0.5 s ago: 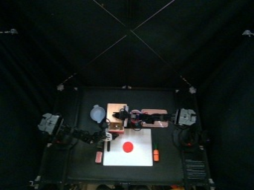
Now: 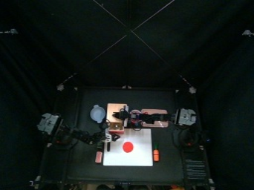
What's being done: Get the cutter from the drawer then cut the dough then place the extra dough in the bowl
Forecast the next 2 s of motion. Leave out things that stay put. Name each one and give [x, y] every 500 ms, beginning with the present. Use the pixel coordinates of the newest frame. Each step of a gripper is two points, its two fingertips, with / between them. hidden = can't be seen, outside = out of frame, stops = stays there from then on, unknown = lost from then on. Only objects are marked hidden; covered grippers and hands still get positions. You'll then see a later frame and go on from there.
left gripper: [115, 140]/[120, 136] [111, 132]/[112, 129] [108, 128]/[108, 124] [107, 131]/[108, 125] [107, 132]/[108, 126]
right gripper: [112, 115]/[112, 116] [112, 116]/[112, 117] [113, 118]/[113, 120] [114, 123]/[114, 124] [114, 125]/[114, 127]

